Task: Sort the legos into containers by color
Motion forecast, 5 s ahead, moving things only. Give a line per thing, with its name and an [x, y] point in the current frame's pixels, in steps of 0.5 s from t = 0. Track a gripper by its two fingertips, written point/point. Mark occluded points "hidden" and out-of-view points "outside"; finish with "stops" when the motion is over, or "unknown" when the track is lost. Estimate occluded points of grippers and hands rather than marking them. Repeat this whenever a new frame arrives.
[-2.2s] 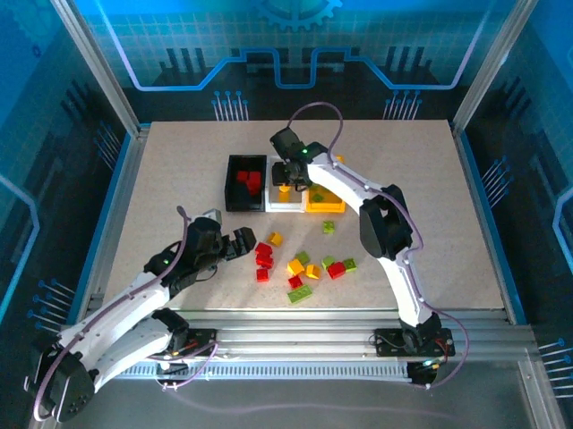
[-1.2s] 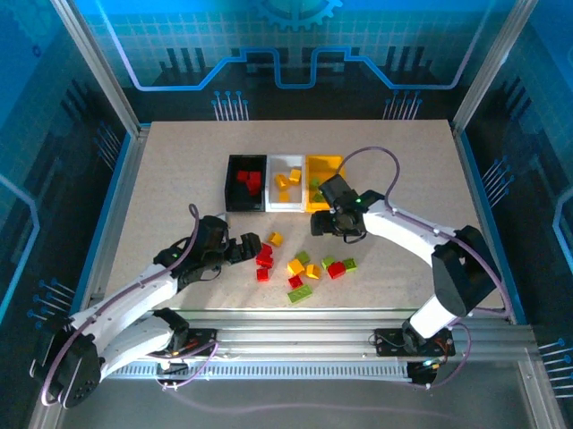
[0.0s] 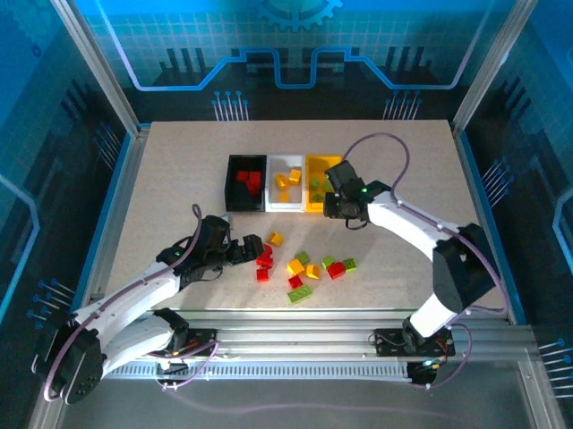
small red lego brick: [262, 275] [262, 275] [262, 275] [262, 275] hidden hidden hidden hidden [238, 188] stops
robot's left gripper: [232, 255]/[259, 246] [233, 255]/[259, 247] [235, 254]/[261, 246] [249, 259]/[272, 258] [251, 275]/[270, 278] [253, 270]/[263, 271] [242, 193]/[251, 191] [234, 178]/[251, 173] [246, 168]/[276, 160] [243, 229]/[271, 224] [233, 242]/[262, 237]
robot's right gripper: [331, 208]/[341, 208] [320, 178]/[330, 179] [317, 176]/[335, 179] [321, 197]/[343, 199] [325, 200]/[348, 203] [328, 199]/[351, 202] [328, 200]/[351, 204] [330, 206]/[353, 210] [330, 218]/[353, 222] [322, 262]/[346, 261] [303, 277]/[322, 271]

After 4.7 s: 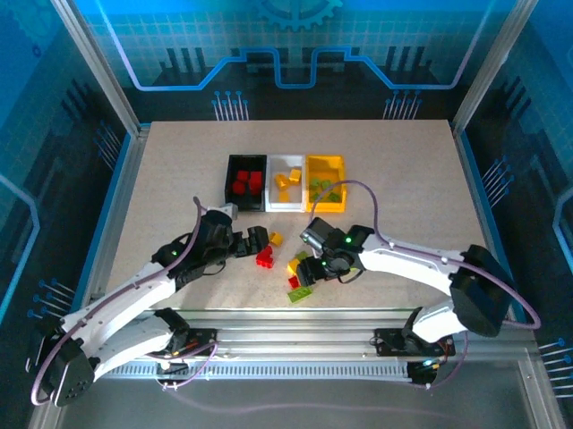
small yellow lego brick: hidden [313, 272] [313, 272] hidden hidden hidden hidden [296, 194] stops
robot's left gripper: [236, 240]/[264, 235] [230, 242]/[259, 236] [227, 243]/[256, 237] [226, 243]/[254, 237] [225, 243]/[254, 237] [224, 243]/[252, 236] [226, 245]/[254, 239] [238, 250]/[262, 246] [255, 254]/[277, 257] [258, 258]/[272, 261] [240, 191]/[255, 188]
robot's right gripper: [305, 278]/[326, 272] [304, 273]/[322, 268] [307, 266]/[322, 261] [304, 262]/[323, 254] [309, 275]/[324, 268] [310, 252]/[322, 248] [285, 186]/[297, 184] [280, 178]/[301, 175] [299, 195]/[321, 194] [306, 190]/[328, 191] [311, 198]/[333, 199]

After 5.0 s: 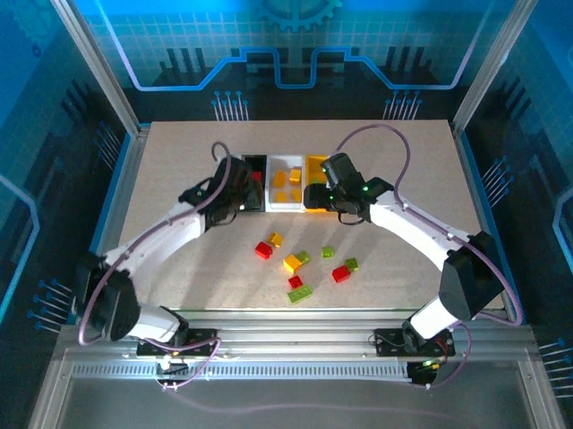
small green lego brick: [328, 252] [328, 252] [328, 252] [328, 252] [325, 242] [324, 203] [323, 185] [322, 189] stops
robot's left gripper: [241, 192]/[255, 190] [229, 171]/[247, 166] [243, 171]/[273, 162] [245, 235]/[273, 230] [237, 244]/[265, 237] [236, 245]/[264, 238] [234, 246]/[261, 238] [230, 244]/[258, 237] [222, 242]/[249, 233] stops
robot's right gripper: [310, 197]/[333, 198] [315, 208]/[338, 209] [324, 232]/[348, 235] [321, 246]/[343, 245] [322, 249]/[333, 248] [321, 183]/[332, 184] [317, 171]/[337, 174] [301, 223]/[325, 220] [283, 292]/[310, 275] [290, 299]/[315, 283] [298, 296]/[317, 284]

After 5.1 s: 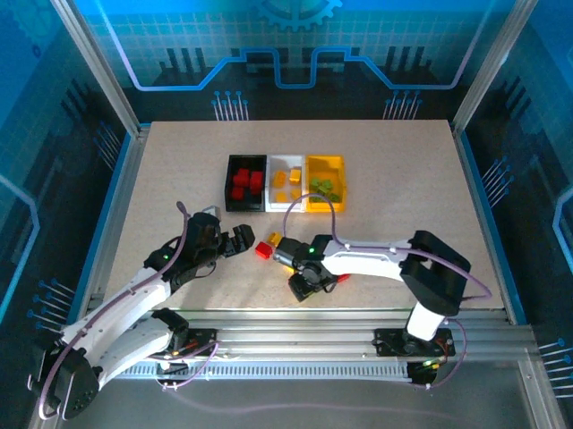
red lego brick: [263, 250] [263, 250] [263, 250] hidden hidden hidden hidden [240, 178] stops
robot's left gripper: [222, 243]/[249, 234] [223, 244]/[250, 234] [228, 245]/[254, 236] [251, 242]/[277, 240] [252, 251]/[268, 253] [244, 221]/[259, 220] [235, 172]/[248, 168] [239, 172]/[260, 163] [260, 197]/[287, 189] [249, 232]/[276, 225] [244, 237]/[271, 229]
robot's right gripper: [303, 292]/[322, 280] [316, 209]/[337, 206] [313, 177]/[340, 177] [310, 188]/[338, 187] [313, 190]/[342, 191] [315, 193]/[343, 194] [318, 202]/[346, 205] [323, 224]/[351, 226] [332, 260]/[360, 260] [332, 276]/[355, 275] [332, 274]/[349, 273]

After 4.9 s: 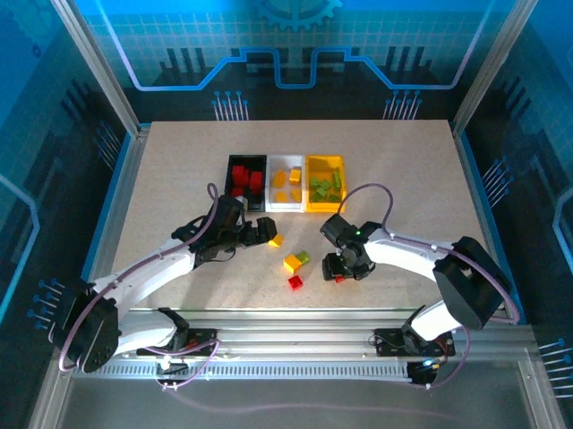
red lego brick: [340, 274] hidden hidden [253, 190] [249, 194] stops
small green lego brick: hidden hidden [350, 261] [350, 261] [350, 261] [350, 261] [350, 262] [336, 227] [323, 193] [318, 188] [318, 188]
robot's left gripper: [245, 237]/[272, 230] [240, 235]/[267, 226] [216, 230]/[243, 219] [208, 239]/[237, 228] [210, 240]/[238, 228] [216, 244]/[243, 232] [220, 245]/[247, 234] [221, 245]/[248, 234] [224, 245]/[250, 234] [246, 239]/[271, 233] [261, 236]/[283, 238]
robot's right gripper: [331, 275]/[350, 274] [329, 260]/[343, 258] [279, 189]/[293, 187] [237, 183]/[253, 181] [242, 187]/[266, 184] [314, 244]/[342, 242] [341, 260]/[360, 260] [333, 228]/[344, 228] [316, 179]/[335, 181] [315, 194]/[338, 195] [323, 209]/[347, 211]

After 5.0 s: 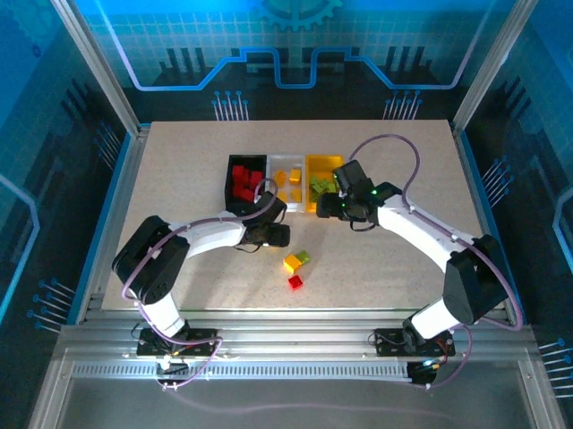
small yellow lego brick: [275, 239] hidden hidden hidden hidden [287, 184] [287, 184] [287, 184] hidden hidden hidden
large yellow lego brick: [292, 263] [292, 263] [292, 263] [292, 263] [292, 263] [292, 263] hidden hidden hidden [287, 185] [286, 185]
robot's left gripper: [261, 237]/[282, 238] [265, 240]/[277, 242] [274, 189]/[287, 189] [279, 182]/[297, 182] [273, 173]/[303, 170] [225, 212]/[255, 207] [217, 221]/[248, 214] [217, 221]/[248, 214] [217, 229]/[247, 221] [227, 239]/[255, 232] [229, 240]/[257, 233]
robot's right gripper: [323, 209]/[347, 211] [326, 205]/[350, 208] [328, 208]/[352, 212] [329, 217]/[353, 220] [300, 247]/[321, 242] [282, 255]/[296, 247] [285, 268]/[297, 259] [287, 263]/[295, 257] [290, 202]/[299, 199] [279, 176]/[291, 174] [275, 179]/[300, 174]

